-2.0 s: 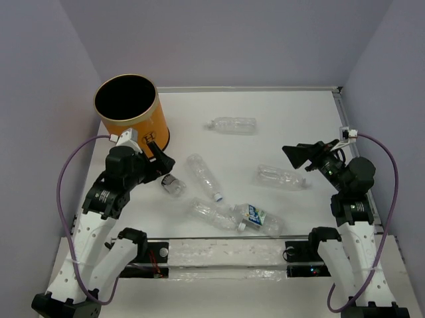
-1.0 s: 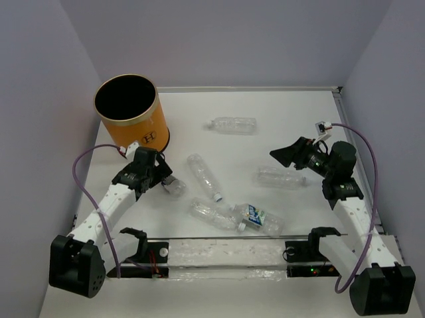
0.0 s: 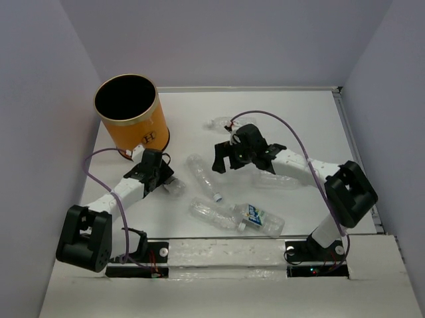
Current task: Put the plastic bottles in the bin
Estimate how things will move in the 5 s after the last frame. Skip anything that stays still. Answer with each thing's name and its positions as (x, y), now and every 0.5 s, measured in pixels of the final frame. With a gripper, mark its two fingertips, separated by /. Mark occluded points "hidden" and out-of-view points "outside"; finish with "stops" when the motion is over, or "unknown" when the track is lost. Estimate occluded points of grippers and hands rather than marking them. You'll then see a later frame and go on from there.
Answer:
small clear bottle with dark label: (171, 184) (163, 169) (144, 113) (122, 95) hidden hidden hidden hidden hidden hidden hidden
clear plastic bottle: (204, 177) (202, 178) (204, 177) (204, 177) (207, 176) (204, 165) (183, 102) (158, 68) (145, 81) (135, 103) (128, 116)
robot's left gripper: (157, 180)/(169, 171) (146, 162)/(158, 153) (120, 106)/(133, 93) (88, 89)/(102, 75) (92, 94)/(111, 77) (107, 80)/(130, 64) (138, 143)/(158, 134) (163, 180)/(179, 172) (172, 184)/(187, 176) (183, 171)/(201, 167) (253, 152)/(271, 166)
robot's right gripper: (212, 167)/(229, 161) (195, 163)/(210, 154) (186, 167)/(200, 157) (187, 167)/(200, 158) (191, 163)/(203, 155) (188, 145)/(200, 137) (176, 88)/(192, 80) (159, 31)/(176, 27) (147, 62)/(162, 58) (154, 81)/(173, 69) (278, 98)/(300, 96)

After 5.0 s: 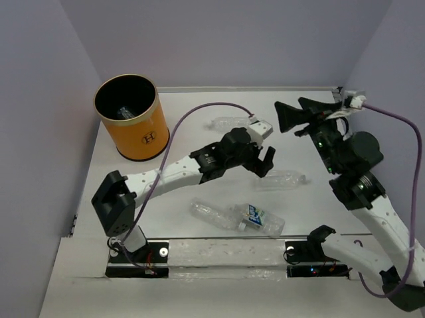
clear bottle with white cap: (281, 180) (281, 180) (281, 179) (250, 150) (172, 81) (120, 78) (127, 110) hidden (132, 113) stops
clear bottle with blue cap: (232, 125) (232, 125) (232, 125) (232, 125) (232, 125) (232, 125) (232, 125) (232, 125) (215, 106) (187, 74) (160, 53)
robot's left gripper: (253, 152)/(271, 166) (289, 160)/(298, 180) (285, 171)/(290, 185) (284, 149)/(290, 161) (182, 43)/(198, 46) (109, 73)/(122, 65) (102, 94)/(121, 80) (109, 89)/(129, 77) (142, 119)/(163, 114) (147, 134)/(170, 137) (129, 134)/(154, 139)
robot's right gripper: (278, 98)/(301, 96) (336, 122)/(358, 125) (313, 123)/(335, 124) (322, 126)/(343, 125) (291, 123)/(312, 118) (237, 136)/(254, 126) (218, 125)/(231, 108) (219, 128)/(226, 110) (221, 127)/(225, 117) (207, 92)/(215, 82) (150, 51)/(156, 41)

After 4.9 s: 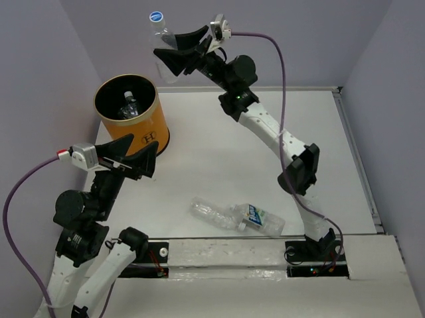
clear bottle with blue cap: (164, 48) (145, 73) (156, 85) (172, 100) (176, 110) (175, 112) (170, 103) (137, 94) hidden hidden (121, 123)
clear plastic bottle: (217, 215) (217, 215) (217, 215) (217, 215) (217, 215) (217, 215) (217, 215) (217, 215) (217, 215) (215, 215) (181, 168)
robot's left gripper: (134, 132)/(158, 138) (124, 138)/(148, 140) (131, 108)/(156, 105) (150, 85)/(176, 81) (161, 89)/(183, 87) (167, 90)/(178, 89) (155, 75)/(167, 72) (107, 62)/(118, 56) (103, 80)/(113, 74) (108, 94)/(133, 80) (115, 100)/(141, 93)
robot's right gripper: (156, 46)/(164, 34) (136, 71)/(143, 64) (144, 87)/(152, 78) (168, 96)/(176, 82) (169, 114)/(175, 101) (172, 117)/(178, 105) (186, 133)/(196, 112) (200, 172)/(211, 157) (196, 207)/(207, 189) (191, 211)/(199, 198) (157, 166)/(167, 154)

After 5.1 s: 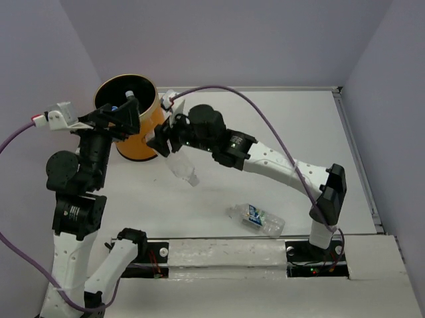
clear bottle with blue cap: (121, 123) (121, 123) (121, 123) (122, 121) (113, 110) stops
clear plastic bottle: (173, 158) (152, 94) (149, 86) (145, 101) hidden hidden hidden hidden hidden hidden hidden
clear bottle with blue-green label: (259, 219) (259, 219) (259, 219) (259, 219) (259, 219) (259, 219) hidden hidden hidden hidden (234, 176)
robot's left gripper: (111, 102)/(137, 96) (102, 110)/(125, 108) (120, 114)/(142, 111) (133, 118)/(155, 116) (185, 127)/(205, 135) (269, 194)/(277, 219) (276, 207)/(277, 233) (273, 209)/(273, 234) (270, 201)/(272, 220) (252, 181)/(259, 200) (240, 171)/(252, 187)
robot's right gripper: (149, 141)/(160, 129) (139, 52)/(151, 43) (147, 55)/(158, 50) (139, 87)/(155, 78) (229, 82)/(246, 79) (311, 128)/(331, 132) (322, 133)/(342, 136) (307, 134)/(327, 134) (310, 136)/(330, 135) (315, 138)/(335, 136) (310, 138)/(329, 136)

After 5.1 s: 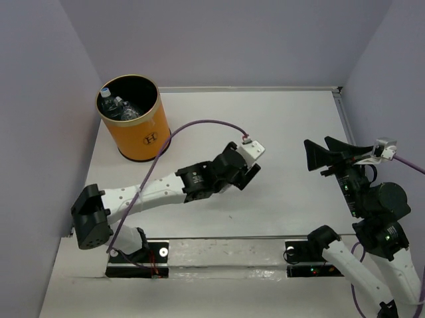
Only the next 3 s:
clear bottle with blue-green label: (234, 176) (194, 113) (149, 84) (138, 98) (145, 103) stops
robot's left gripper: (234, 160)/(249, 174) (194, 83)/(217, 88) (115, 51)/(137, 42) (114, 81)/(133, 72) (103, 81)/(129, 69) (94, 83)/(120, 72) (116, 102)/(142, 106)
robot's right gripper: (305, 138)/(324, 135) (282, 143)/(299, 139) (267, 150)/(282, 145) (265, 152)/(278, 146) (262, 152)/(277, 144) (266, 142)/(283, 135) (301, 133)/(318, 125)

